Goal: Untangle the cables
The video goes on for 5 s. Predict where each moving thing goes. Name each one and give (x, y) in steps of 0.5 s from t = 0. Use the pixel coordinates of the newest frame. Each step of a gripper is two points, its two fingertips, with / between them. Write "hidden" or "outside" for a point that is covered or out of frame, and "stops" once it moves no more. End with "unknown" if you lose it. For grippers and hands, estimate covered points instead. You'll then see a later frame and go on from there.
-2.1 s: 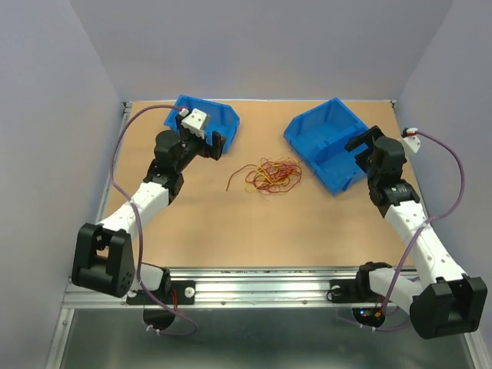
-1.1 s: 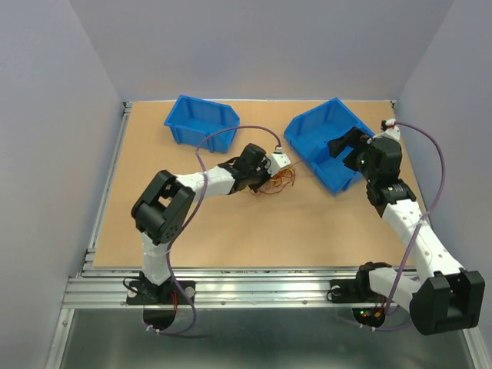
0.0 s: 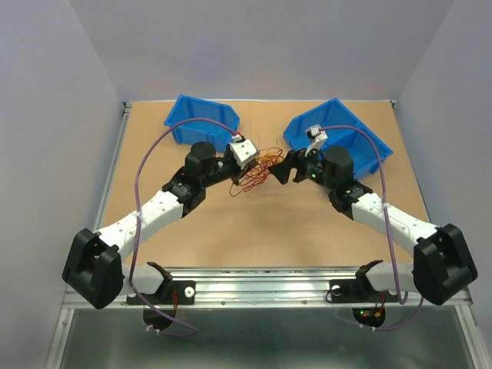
tangled red and yellow wires: (258, 168) (247, 168) (234, 164) (229, 157) (228, 155) (227, 154) (227, 156) (238, 165) (263, 178) stops
thin red wire: (261, 162) (251, 164) (241, 160) (240, 152) (239, 150) (240, 144) (246, 139) (263, 153) (281, 161) (290, 159) (310, 151)
thick red wire: (257, 170) (246, 170) (233, 165) (230, 157) (228, 155) (228, 154) (227, 156) (238, 164) (264, 180) stops
thin yellow wire: (260, 164) (249, 163) (237, 159) (232, 152) (231, 151) (230, 150) (229, 152) (240, 162) (266, 175) (269, 177) (273, 177)
robot's left gripper: (258, 162)/(258, 162) (243, 152)/(243, 152) (233, 142)/(233, 142) (221, 139)/(221, 139) (218, 137)/(218, 137) (216, 136)/(216, 136) (217, 137)/(217, 137) (211, 131)/(230, 142) (258, 153)/(269, 174) (282, 166)/(287, 175) (276, 149)/(276, 149)
robot's right gripper: (268, 168)/(283, 161) (259, 175)/(259, 175) (248, 177)/(266, 164) (264, 168)/(284, 159) (265, 160)/(285, 147) (277, 151)/(277, 151) (271, 114)/(271, 114) (308, 131)/(308, 131) (286, 142)/(286, 142) (296, 138)/(296, 138) (368, 144)/(368, 144)

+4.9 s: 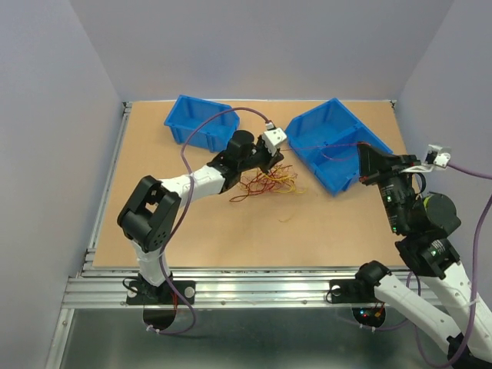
tangled red and yellow wires: (269, 181) (256, 171) (214, 164) (226, 195) (242, 197) (247, 197) stops
thin red wire: (314, 153) (301, 146) (255, 118) (254, 128) (258, 142) (259, 145) (260, 144) (253, 134) (278, 150) (293, 159) (295, 160)
thick red wire: (266, 182) (252, 172) (217, 168) (226, 198) (243, 197) (252, 193) (252, 193) (253, 190) stops
thin yellow wire: (277, 180) (263, 168) (214, 156) (228, 192) (246, 193) stops
robot's left gripper: (282, 157)/(282, 157) (253, 127)/(253, 127) (226, 74)/(226, 74) (241, 86)/(241, 86) (264, 106)/(264, 106) (266, 106)/(266, 106) (268, 108)/(268, 108) (245, 88)/(245, 88) (270, 136)/(270, 136) (277, 158)/(277, 158) (280, 178)/(280, 178)
robot's right gripper: (360, 138)/(360, 138) (358, 151)/(358, 151) (303, 144)/(303, 144) (273, 151)/(273, 151) (249, 172)/(249, 171) (248, 169)/(260, 155) (251, 167)/(252, 165) (249, 170)/(249, 170) (286, 168)/(286, 168) (326, 151)/(326, 151) (323, 135)/(323, 135)

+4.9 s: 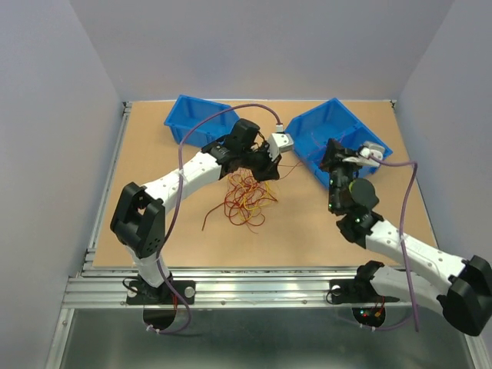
thin red wire: (298, 159) (282, 163) (267, 166) (254, 170) (261, 160) (269, 163) (274, 165) (277, 165) (278, 166) (298, 162) (327, 158)
robot's left gripper: (279, 177)/(279, 177) (264, 154)/(264, 154) (250, 147)/(250, 147) (259, 154)/(259, 154) (259, 149)/(259, 149) (268, 159)/(268, 159) (268, 159)/(268, 159) (268, 163)/(268, 163) (269, 165)/(269, 165) (243, 140)/(252, 153) (232, 132)/(242, 143)
robot's right gripper: (330, 137)/(330, 137) (272, 152)/(272, 152) (237, 192)/(237, 192) (245, 187)/(245, 187) (256, 155)/(256, 155) (259, 162)/(259, 162) (262, 153)/(265, 151) (263, 152)/(268, 149) (263, 153)/(263, 153) (298, 145)/(298, 145) (347, 142)/(347, 142)

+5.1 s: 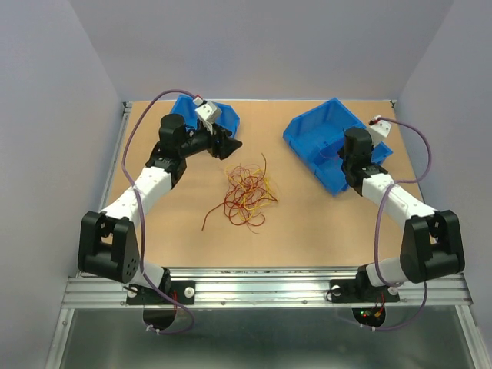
tangled red and yellow wires: (247, 197) (247, 197) (247, 197) (247, 197) (247, 197) (247, 197) (246, 197) (240, 201) (231, 208) (242, 204) (266, 222)
thin red wire: (332, 157) (338, 168) (338, 168) (338, 168) (338, 168) (338, 168) hidden hidden (338, 168) hidden hidden
thick red wire: (254, 189) (254, 189) (254, 189) (254, 189) (254, 189) (256, 188) (258, 184) (252, 169) (239, 152) (248, 161) (268, 155)
thin yellow wire: (250, 192) (250, 192) (250, 192) (250, 192) (250, 192) (250, 192) (249, 192) (243, 197) (237, 206) (245, 201) (271, 221)
robot's left gripper: (232, 133)/(242, 143) (236, 134)/(246, 145) (258, 149)/(268, 161) (256, 156)/(265, 163) (268, 156)/(268, 156) (269, 148)/(269, 148) (269, 143)/(269, 143) (265, 100)/(265, 100) (214, 42)/(214, 42) (211, 79)/(211, 79) (249, 136)/(249, 136)
robot's right gripper: (351, 145)/(351, 145) (347, 137)/(365, 152) (333, 135)/(353, 147) (325, 136)/(346, 146) (324, 136)/(344, 145) (302, 142)/(318, 144) (263, 165)/(274, 152) (254, 172)/(264, 159) (245, 181)/(245, 181) (274, 155)/(274, 155) (279, 104)/(279, 104)

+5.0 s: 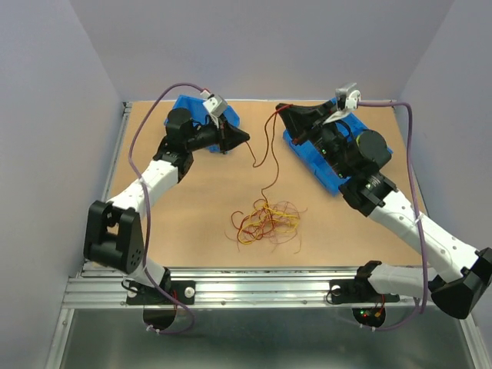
thick red wire: (268, 155) (286, 125) (307, 125) (340, 130) (351, 138) (349, 147) (347, 156) (343, 162) (339, 166) stops
robot's left gripper: (249, 136)/(249, 136) (257, 153)/(257, 153) (249, 147)/(258, 155) (241, 140)/(251, 148) (241, 140)/(251, 148) (241, 140)/(251, 149) (241, 138)/(251, 147) (241, 138)/(251, 148) (241, 139)/(250, 149) (242, 140)/(251, 149) (252, 151)/(261, 162)
robot's right gripper: (279, 103)/(279, 103) (305, 61)/(305, 61) (333, 54)/(333, 54) (374, 62)/(374, 62) (403, 92)/(403, 92) (393, 115)/(393, 115) (374, 133)/(374, 133) (367, 147)/(367, 147) (352, 163)/(352, 163) (365, 136)/(376, 148) (348, 140)/(362, 150)

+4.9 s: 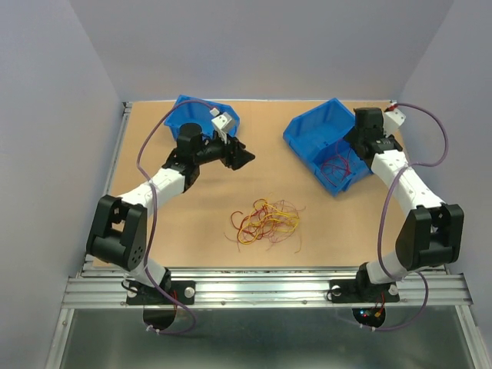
tangled red and yellow wires: (266, 222) (266, 222) (266, 222) (266, 219) (255, 171) (261, 175) (252, 166) (249, 177) (252, 181) stops
thin yellow wire: (271, 221) (271, 221) (271, 220) (270, 215) (259, 161) (264, 153) (248, 104) (115, 86) (192, 100) (216, 121) (206, 132)
robot's left gripper: (246, 146)/(255, 156) (279, 180)/(284, 204) (277, 190)/(281, 205) (274, 182)/(274, 182) (258, 143)/(258, 143) (263, 125)/(263, 125) (248, 91)/(248, 91) (55, 37)/(55, 37) (178, 64)/(178, 64) (205, 49)/(205, 49) (186, 78)/(186, 78)
robot's right gripper: (354, 138)/(368, 149) (331, 136)/(346, 143) (329, 133)/(345, 139) (316, 138)/(330, 141) (272, 156)/(281, 148) (253, 171)/(262, 156) (256, 161)/(256, 161) (257, 169)/(257, 169) (256, 155)/(271, 143) (270, 153)/(287, 143) (271, 152)/(289, 143)

